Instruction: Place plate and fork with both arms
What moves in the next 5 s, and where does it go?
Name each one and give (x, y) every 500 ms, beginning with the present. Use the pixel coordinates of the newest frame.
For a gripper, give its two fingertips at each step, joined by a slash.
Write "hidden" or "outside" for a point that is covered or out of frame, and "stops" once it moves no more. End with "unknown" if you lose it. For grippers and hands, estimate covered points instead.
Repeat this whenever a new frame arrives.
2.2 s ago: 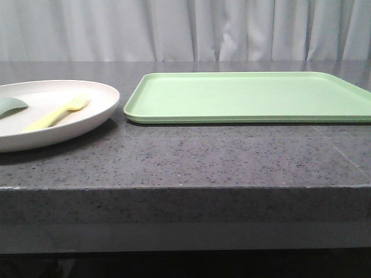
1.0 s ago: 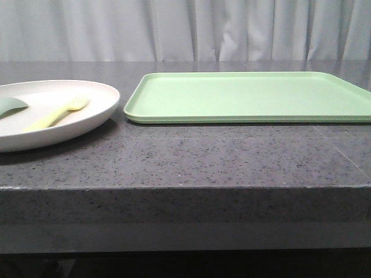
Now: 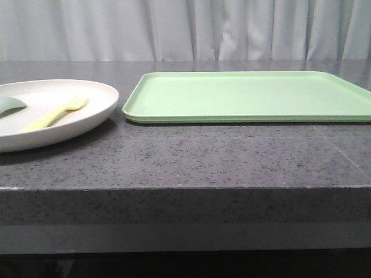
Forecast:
pale round plate: (46, 115) (46, 115) (46, 115) (46, 115) (46, 115) (45, 114) (41, 114) (44, 108) (110, 89) (176, 70) (217, 71)
yellow plastic fork: (56, 114) (56, 114) (56, 114) (56, 114) (56, 114) (54, 114) (48, 113) (48, 111) (121, 93) (194, 74) (237, 74)
gray-green spoon: (7, 108) (7, 108) (7, 108) (7, 108) (7, 108) (6, 107) (3, 105) (8, 98) (75, 82) (142, 67) (183, 69)
robot's left gripper: outside outside outside outside outside outside outside outside outside (91, 48)/(93, 47) (178, 75)/(179, 74)

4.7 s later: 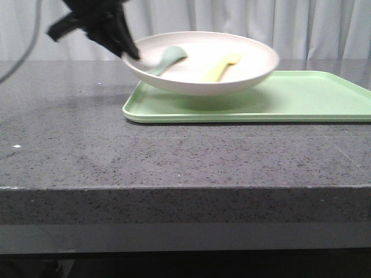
pale round plate: (200, 63) (227, 75) (249, 86) stops
yellow plastic fork: (221, 68) (246, 78) (267, 87) stops
gray-green spoon: (166, 61) (193, 74) (216, 84) stops
robot's left gripper: (136, 56)/(137, 55) (180, 80)/(181, 80) (179, 81)/(186, 77) (166, 30)/(177, 25) (145, 27)/(145, 27) (78, 28)/(78, 28) outside outside outside stops
robot's right gripper: outside outside outside outside outside outside outside outside (270, 22)/(310, 33) (256, 70)/(290, 75) (252, 84)/(285, 88)

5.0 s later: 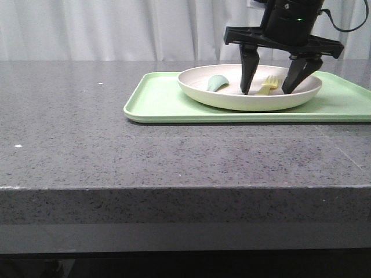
yellow plastic fork: (267, 88) (266, 87) (296, 58) (321, 53) (341, 85) (342, 95) stops
robot's right gripper: (252, 84)/(285, 88) (265, 86)/(274, 87) (267, 52)/(273, 53) (348, 46)/(354, 46) (347, 86)/(354, 85) (343, 62)/(369, 60) outside outside outside outside outside

